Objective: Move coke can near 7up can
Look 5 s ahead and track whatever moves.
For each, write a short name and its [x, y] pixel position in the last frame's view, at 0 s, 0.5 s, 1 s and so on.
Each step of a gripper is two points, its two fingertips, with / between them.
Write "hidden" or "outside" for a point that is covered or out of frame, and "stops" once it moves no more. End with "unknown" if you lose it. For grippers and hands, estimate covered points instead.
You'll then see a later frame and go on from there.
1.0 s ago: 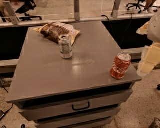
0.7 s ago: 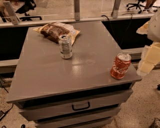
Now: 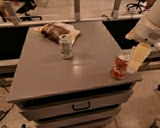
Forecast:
red coke can: [121, 66] [121, 66] [119, 66] [116, 66] [116, 65] [115, 64] [115, 63] [114, 62] [114, 61] [109, 58] [104, 55]
robot gripper: [130, 72]/[126, 37] [124, 72]/[120, 44] [120, 72]/[116, 51] [118, 72]/[113, 56] [116, 70]/[113, 57] [115, 69]/[113, 57] [115, 68]/[113, 56] [114, 66]/[113, 54] [114, 65]/[112, 53] [109, 62]/[108, 51] [104, 59]/[104, 48]

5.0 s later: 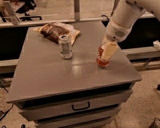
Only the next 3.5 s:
red coke can: [104, 55] [97, 53] [91, 52] [87, 50] [83, 49] [80, 50] [80, 52] [80, 52]
robot gripper: [104, 59]/[104, 48] [97, 57]/[96, 46] [92, 56]/[91, 45] [87, 54]/[87, 44] [83, 53]/[82, 42] [81, 54]/[80, 43] [82, 56]/[79, 40] [83, 57]/[80, 38]

